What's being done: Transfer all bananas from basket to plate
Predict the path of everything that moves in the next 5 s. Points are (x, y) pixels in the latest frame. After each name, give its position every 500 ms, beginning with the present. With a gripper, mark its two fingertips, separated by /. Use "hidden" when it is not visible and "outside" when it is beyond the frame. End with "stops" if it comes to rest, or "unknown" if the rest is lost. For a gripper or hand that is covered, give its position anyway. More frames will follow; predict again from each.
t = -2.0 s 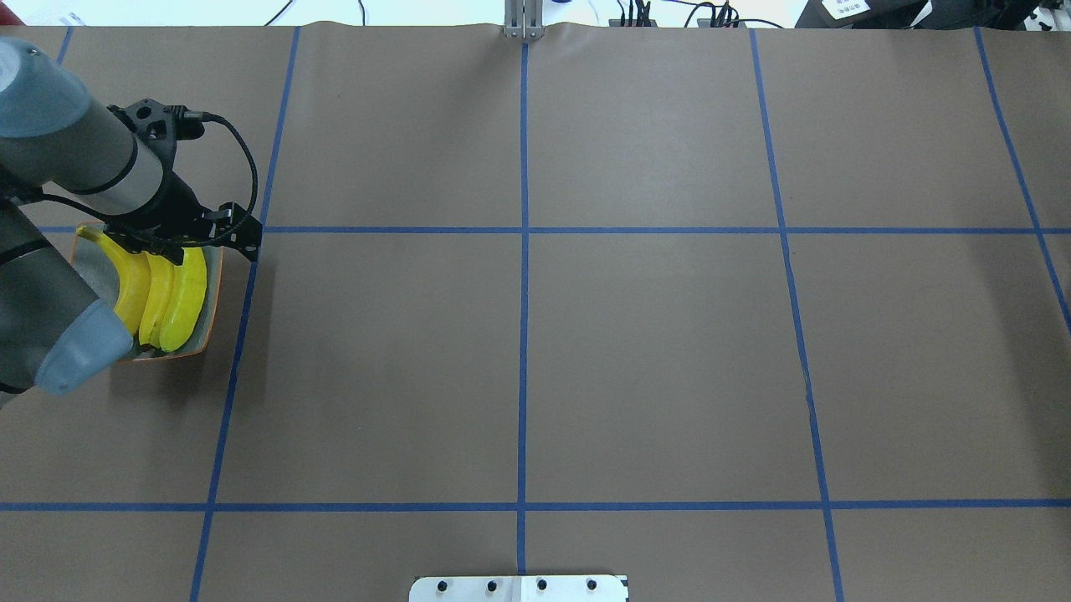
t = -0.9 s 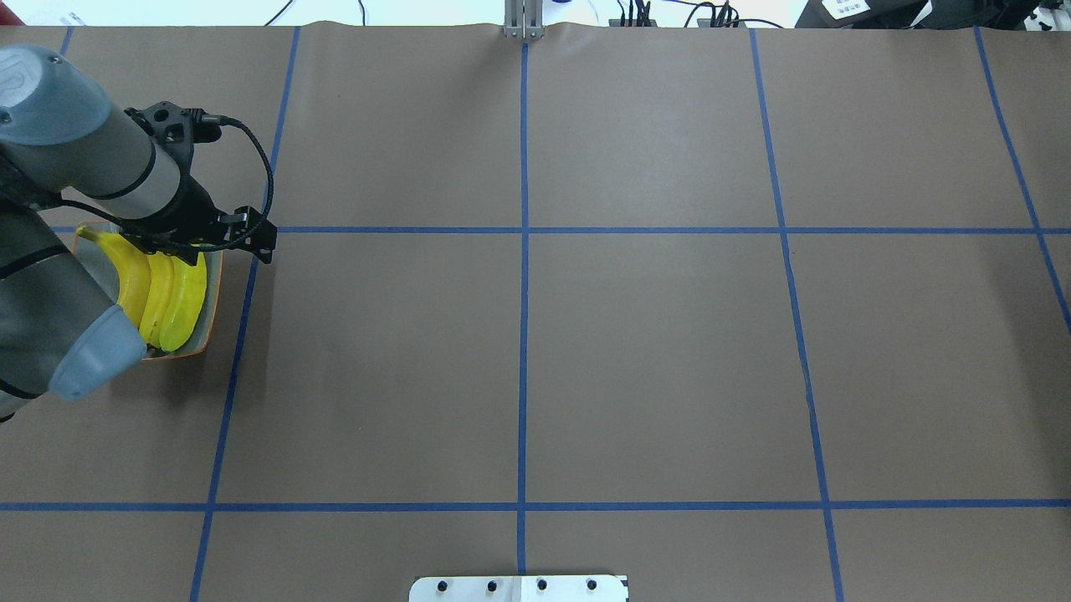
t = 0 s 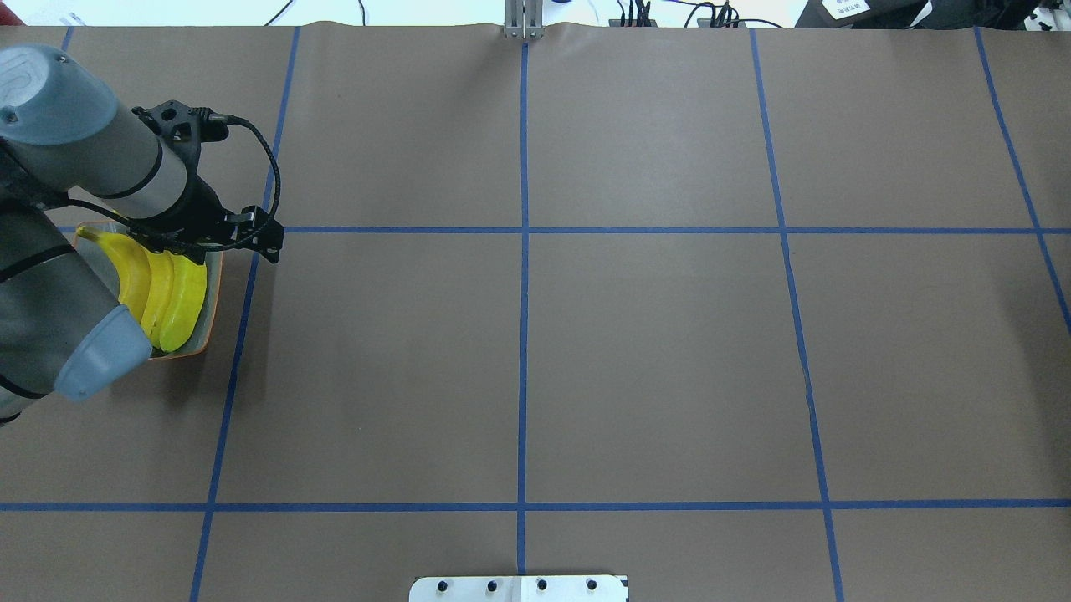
robot's left gripper: (208, 259)/(275, 258) (209, 259)/(277, 258) (210, 261)/(278, 260) (217, 268)/(284, 265) (221, 274)/(289, 272) (222, 276)/(289, 273) (222, 276)/(290, 274) (224, 278)/(291, 276) (225, 279)/(292, 277) (228, 283)/(295, 281) (230, 286)/(297, 283)

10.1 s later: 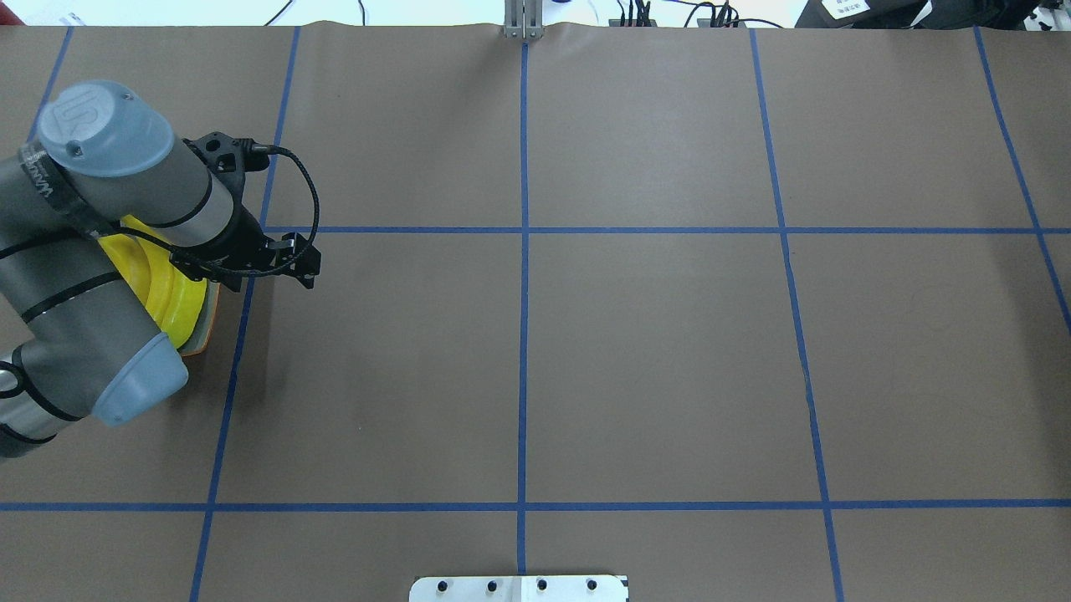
yellow banana: hidden hidden (1021, 150) (851, 152) (752, 182) (659, 241) (637, 263) (629, 275) (627, 279) stops
robot's left gripper: (244, 285)/(310, 283) (244, 286)/(311, 284) (251, 284)/(317, 282) (331, 269)/(396, 265) (447, 306)/(506, 287) (502, 302)/(558, 268) (540, 290)/(597, 245) (576, 306)/(633, 260) (588, 317)/(647, 272) (602, 320)/(658, 278) (623, 311)/(647, 293)
robot's right gripper: outside outside (998, 96)/(1023, 95) (828, 101)/(852, 107) (706, 145)/(729, 156) (647, 180)/(671, 191) (622, 200)/(646, 210) (616, 203)/(640, 213) (612, 207)/(636, 217) stops

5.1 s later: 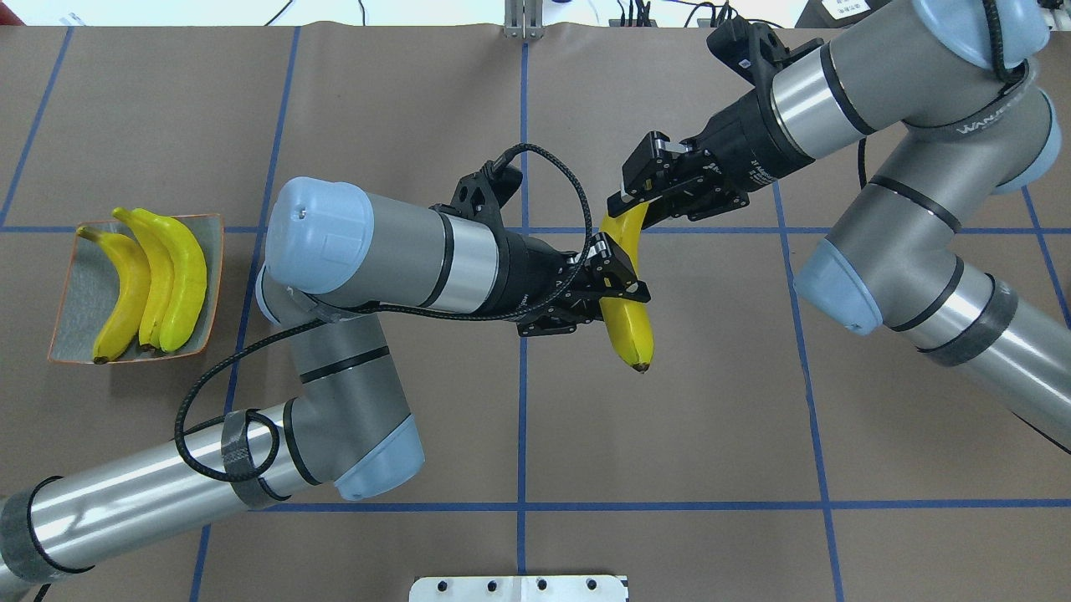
yellow banana: (626, 286) (608, 278) (561, 263) (441, 228) (338, 219) (247, 227) (162, 223) (110, 218) (99, 243) (118, 262) (123, 268)
robot's left gripper: (622, 311)/(646, 293) (619, 310)/(642, 292) (575, 311)/(597, 296) (457, 268)/(477, 256) (317, 236)/(334, 235) (222, 247)/(238, 256) (160, 233)/(176, 246) (84, 231)/(102, 247) (74, 253)/(92, 270) (100, 272)/(117, 290) (101, 276)/(118, 294)
robot's right gripper: (611, 212)/(635, 222) (603, 196)/(660, 221) (652, 149)/(708, 183) (741, 106)/(792, 148) (793, 107)/(841, 142) (812, 131)/(862, 159) (856, 147)/(914, 154) (903, 170)/(966, 165) (912, 181)/(975, 175) stops

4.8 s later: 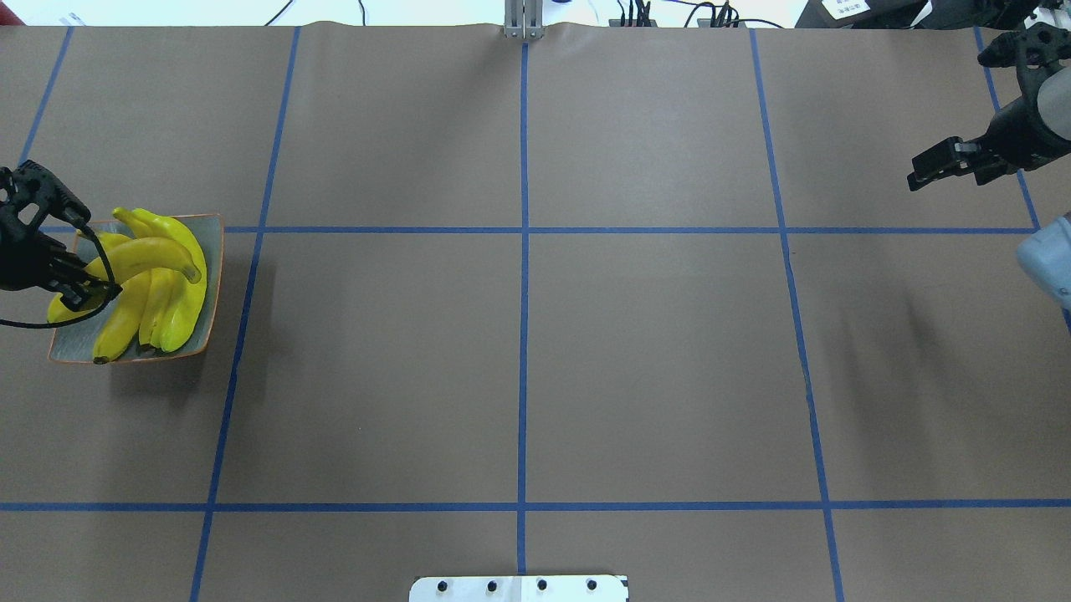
robot's left gripper: (101, 275)/(118, 293) (100, 276)/(118, 294) (89, 259)/(128, 301) (67, 204)/(114, 242) outside/(56, 170) outside outside outside outside outside outside
robot's right gripper: (913, 185)/(975, 179) (913, 185)/(975, 180) (912, 184)/(974, 178) (964, 179)/(1030, 167) outside outside outside outside outside outside outside

